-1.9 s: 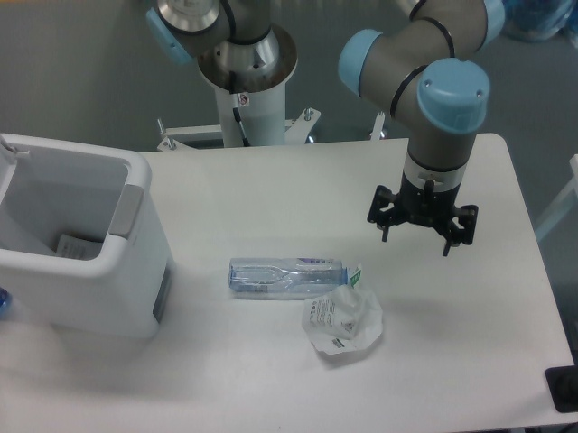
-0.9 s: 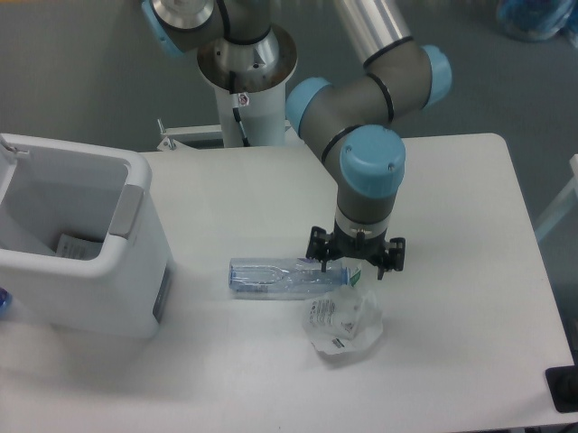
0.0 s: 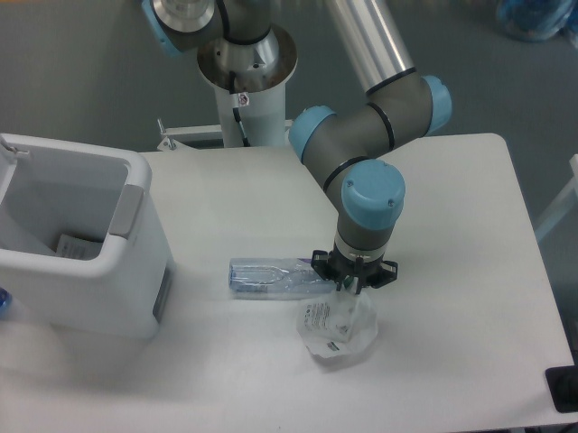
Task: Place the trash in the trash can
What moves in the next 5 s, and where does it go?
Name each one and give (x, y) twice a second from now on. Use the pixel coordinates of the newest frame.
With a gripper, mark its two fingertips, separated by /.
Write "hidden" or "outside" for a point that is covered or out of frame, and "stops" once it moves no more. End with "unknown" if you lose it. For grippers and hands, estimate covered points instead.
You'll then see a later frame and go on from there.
crumpled white plastic bag: (338, 323) (338, 326) (337, 335) (327, 345) (264, 311) (190, 269) (116, 232) (91, 221) (82, 225) (80, 245) (80, 245)
gripper: (358, 289)/(340, 286) (350, 288)/(350, 288) (350, 293)/(350, 293) (343, 292)/(343, 292) (281, 255)/(281, 255) (205, 211)/(205, 211) (137, 178)/(137, 178) (114, 172)/(111, 170) (122, 171)/(66, 136) (123, 159)/(64, 123) (247, 163)/(178, 139)

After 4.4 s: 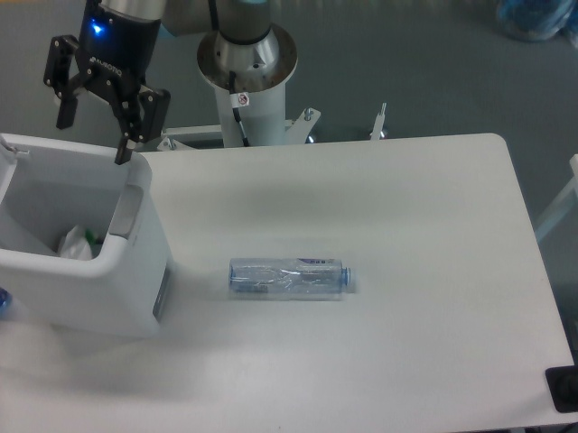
gripper: (122, 159)/(64, 124) (213, 159)/(144, 133) (323, 202)/(257, 180) (363, 257)/(304, 230) (337, 294)/(289, 260) (299, 294)/(265, 256) (274, 296)/(247, 256) (266, 297)/(243, 256) (263, 298)/(242, 257) (258, 300)/(239, 260) (258, 303)/(242, 274)

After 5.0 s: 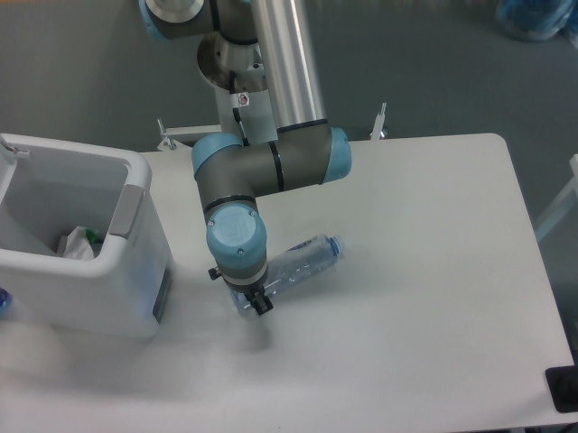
clear plastic bottle: (287, 272) (292, 292) (294, 296) (296, 300) (267, 285) (218, 243) (149, 185) (73, 157) (49, 174) (59, 221) (83, 242)
gripper: (258, 303)/(242, 274) (265, 324)/(247, 298) (285, 331)/(263, 307) (289, 331)/(258, 310) (275, 307)/(237, 287) (234, 259)/(191, 232) (154, 182)/(110, 148) (65, 156)/(26, 113) (28, 177)/outside (19, 186)/outside (39, 188)/outside

